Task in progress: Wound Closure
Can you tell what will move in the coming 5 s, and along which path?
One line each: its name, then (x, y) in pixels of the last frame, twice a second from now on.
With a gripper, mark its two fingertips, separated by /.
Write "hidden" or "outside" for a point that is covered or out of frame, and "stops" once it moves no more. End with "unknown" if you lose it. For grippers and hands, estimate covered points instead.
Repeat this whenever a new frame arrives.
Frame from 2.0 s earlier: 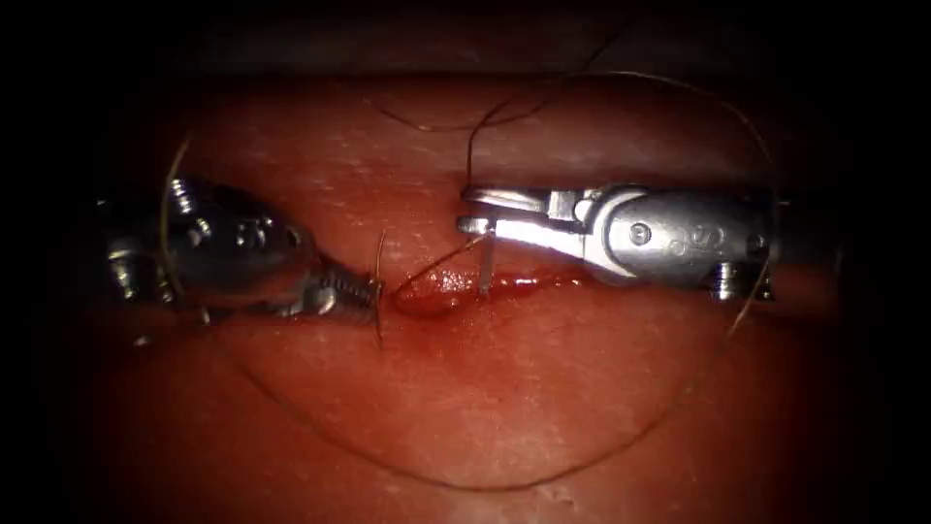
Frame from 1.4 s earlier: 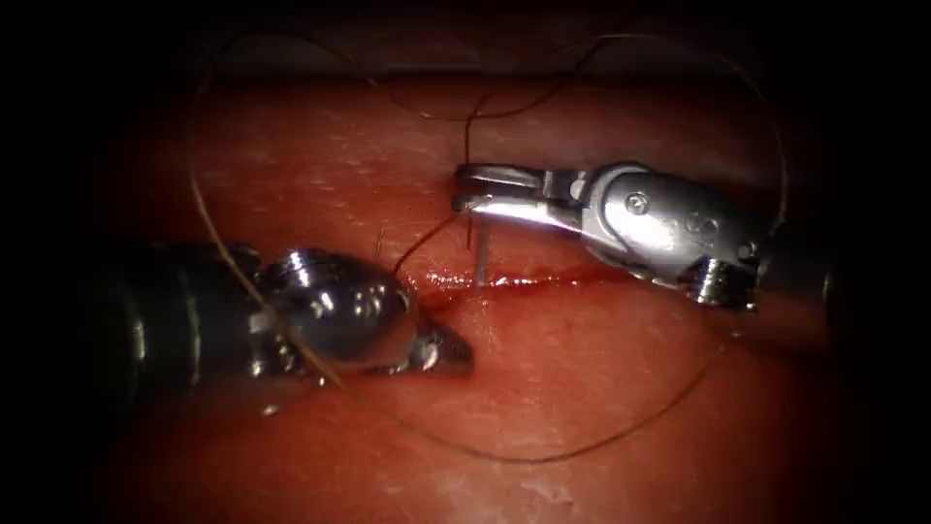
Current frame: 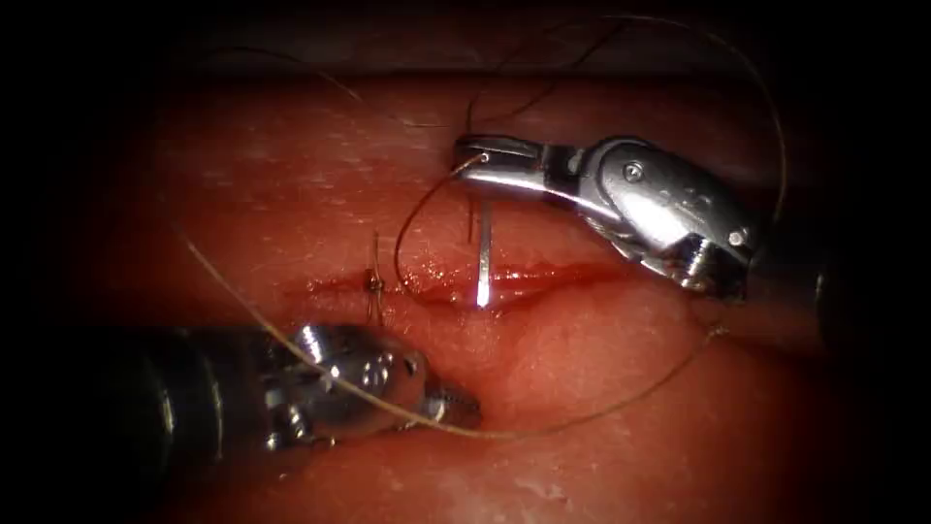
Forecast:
curved suture needle: (484, 237) (484, 242) (481, 248) (475, 243) (472, 256) (468, 298) (470, 311) (477, 277) (476, 269) (474, 274) (446, 275)
thin brown suture thread: (473, 218) (476, 216) (474, 213) (461, 203) (455, 201) (460, 201) (460, 203) (445, 200) (429, 182) (433, 167) (447, 206)
left gripper: (480, 408)/(477, 422) (479, 394)/(476, 410) (475, 396)/(472, 411) (474, 402)/(471, 417) (474, 411)/(471, 423) (474, 403)/(471, 416) (468, 390)/(467, 409) (473, 369)/(473, 401) (505, 320)/(503, 374) (499, 336)/(500, 364) (451, 331)/(450, 360)
right gripper: (455, 144)/(452, 170) (457, 154)/(452, 179) (453, 166)/(449, 189) (445, 168)/(443, 190) (440, 189)/(437, 207) (432, 234)/(429, 250) (442, 258)/(440, 283) (488, 237)/(486, 286) (544, 229)/(541, 294) (553, 284)/(551, 362) (530, 287)/(525, 365)

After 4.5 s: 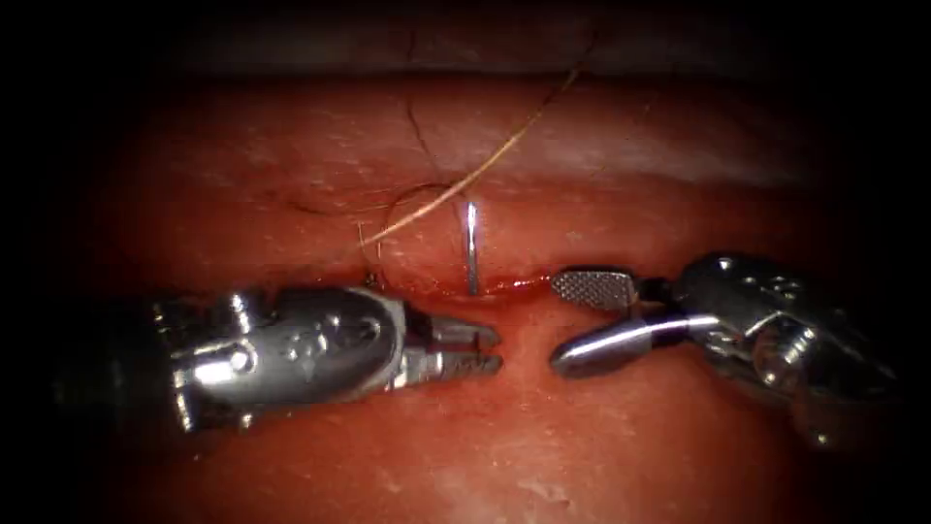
curved suture needle: (474, 274) (446, 275) (418, 276) (390, 277) (339, 254) (318, 278) (316, 329) (334, 401) (257, 385) (214, 375) (222, 375)
thin brown suture thread: (433, 167) (447, 206) (460, 245) (473, 284) (483, 267) (487, 255) (482, 244) (468, 260) (444, 234) (428, 221) (422, 230)
left gripper: (499, 336)/(500, 364) (451, 331)/(450, 360) (404, 326)/(400, 357) (356, 320)/(349, 354) (301, 314)/(291, 349) (271, 342)/(263, 374) (242, 368)/(235, 397) (218, 397)/(211, 425) (153, 385)/(145, 409) (114, 377)/(107, 398) (117, 375)/(108, 396)
right gripper: (553, 284)/(551, 362) (530, 287)/(525, 365) (507, 291)/(498, 368) (484, 294)/(471, 371) (457, 279)/(448, 333) (443, 304)/(440, 319) (437, 381)/(434, 395) (390, 477)/(390, 498) (494, 345)/(492, 421) (526, 290)/(523, 367) (465, 336)/(463, 352)

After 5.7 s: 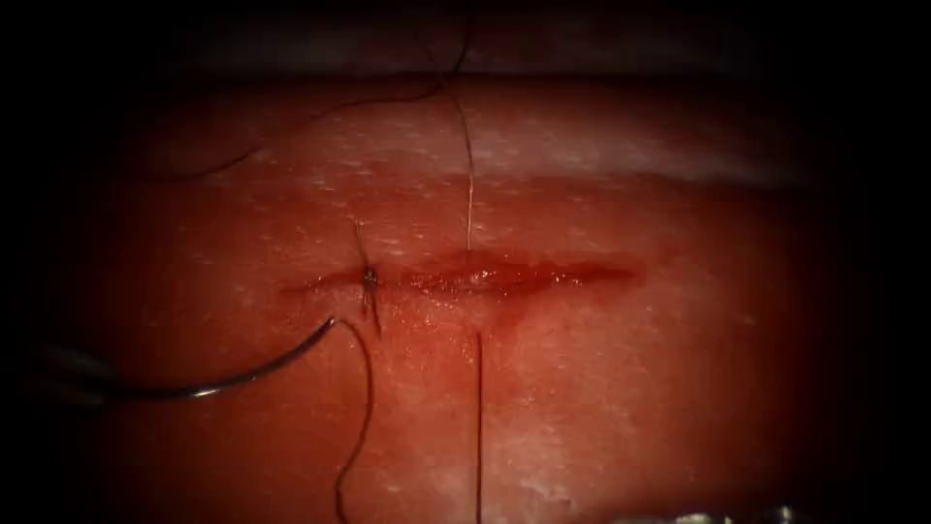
curved suture needle: (230, 380) (213, 368) (192, 353) (194, 357) (197, 362) (198, 364) (199, 365) (197, 365) (194, 364) stops
thin brown suture thread: (400, 262) (391, 265) (373, 261) (379, 265) (384, 268) (388, 266) (392, 263) (391, 258) (392, 258) (402, 269) (406, 272)
left gripper: (121, 378)/(112, 399) (105, 369)/(97, 389) (86, 359)/(79, 378) (91, 362)/(83, 382) (95, 365)/(87, 385) (98, 367)/(90, 387) (101, 368)/(93, 388) (97, 367)/(89, 387) (93, 365)/(84, 386) stops
right gripper: outside (507, 395)/(506, 495) (546, 355)/(539, 461) (503, 421)/(499, 485) (460, 488)/(458, 509) (513, 416)/(505, 478) (591, 309)/(574, 433) (548, 312)/(537, 388) (492, 353)/(489, 370) (500, 422)/(498, 441) outside

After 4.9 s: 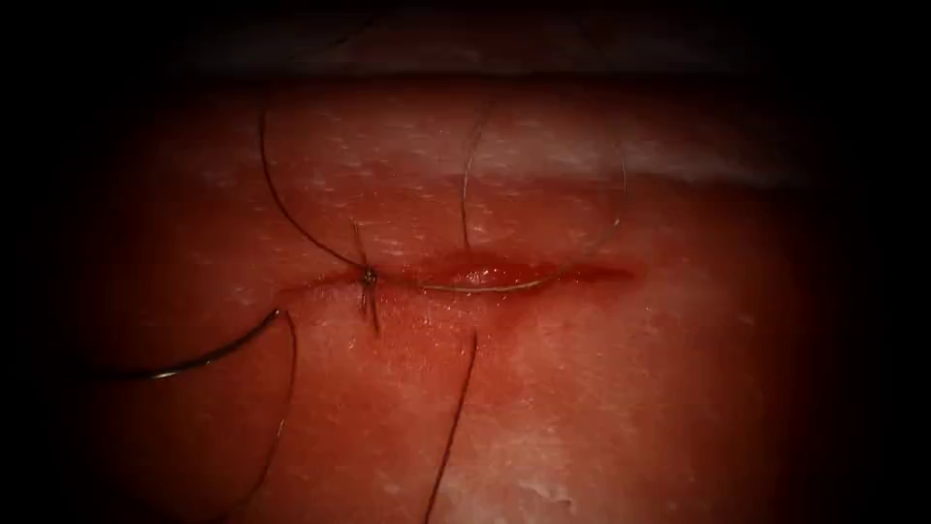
curved suture needle: (189, 364) (186, 364) (191, 365) (208, 360) (208, 349) stops
thin brown suture thread: (407, 269) (400, 284) (400, 277) (407, 262) (400, 269) (410, 264) (421, 259) (428, 252) (422, 240) (431, 258) (451, 266)
left gripper: (89, 364)/(80, 384) (86, 364)/(77, 384) (90, 364)/(81, 384) (108, 360)/(99, 380) (109, 351)/(100, 371) (109, 349)/(100, 369) stops
right gripper: outside (492, 479)/(490, 491) (499, 333)/(500, 438) (467, 313)/(464, 389) (447, 425)/(445, 451) (492, 424)/(489, 477) (538, 423)/(532, 503) (575, 422)/(567, 522) outside outside (543, 348)/(561, 459)

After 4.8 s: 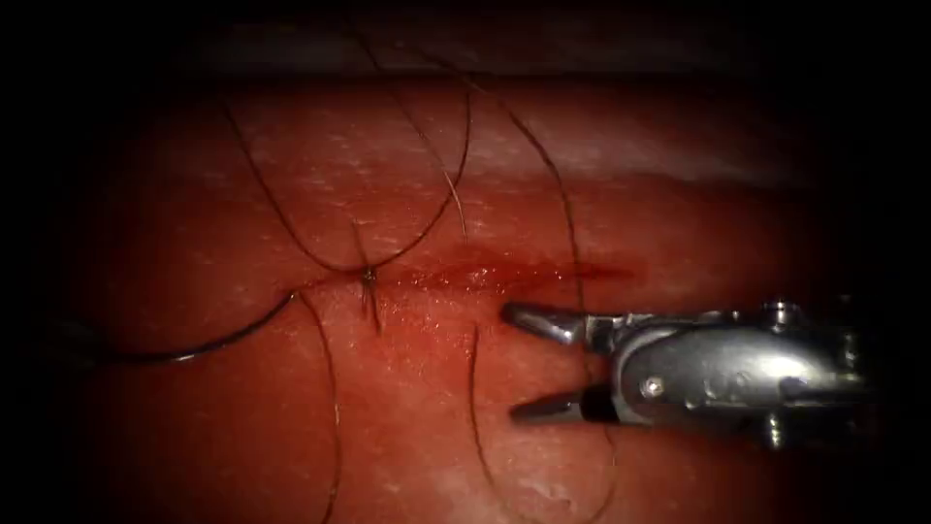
thin brown suture thread: (436, 269) (473, 262) (480, 277) (444, 262) (440, 260) (437, 257) (433, 255) (436, 255) (451, 255) (473, 262) (492, 298)
right gripper: (502, 311)/(511, 415) (605, 403)/(637, 522) outside outside outside outside (548, 301)/(519, 412) (502, 322)/(473, 383) (515, 348)/(512, 361) (521, 521)/(521, 522) outside

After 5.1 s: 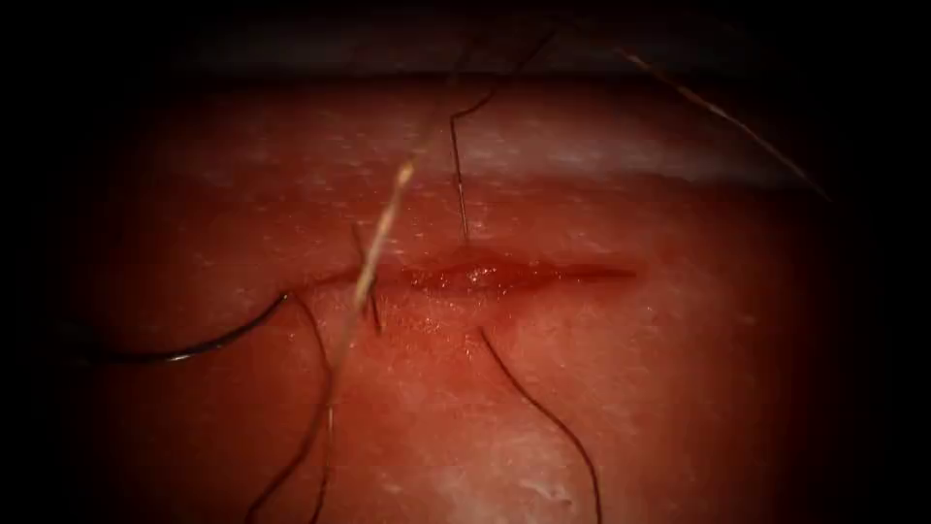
thin brown suture thread: (473, 284) (487, 284) (436, 298) (421, 286) (406, 274) (394, 268) (385, 265) (375, 263) (377, 273) (388, 291) (398, 309)
right gripper: outside (545, 438)/(550, 522) (607, 211)/(602, 362) outside outside outside outside (474, 311)/(471, 364) outside outside outside

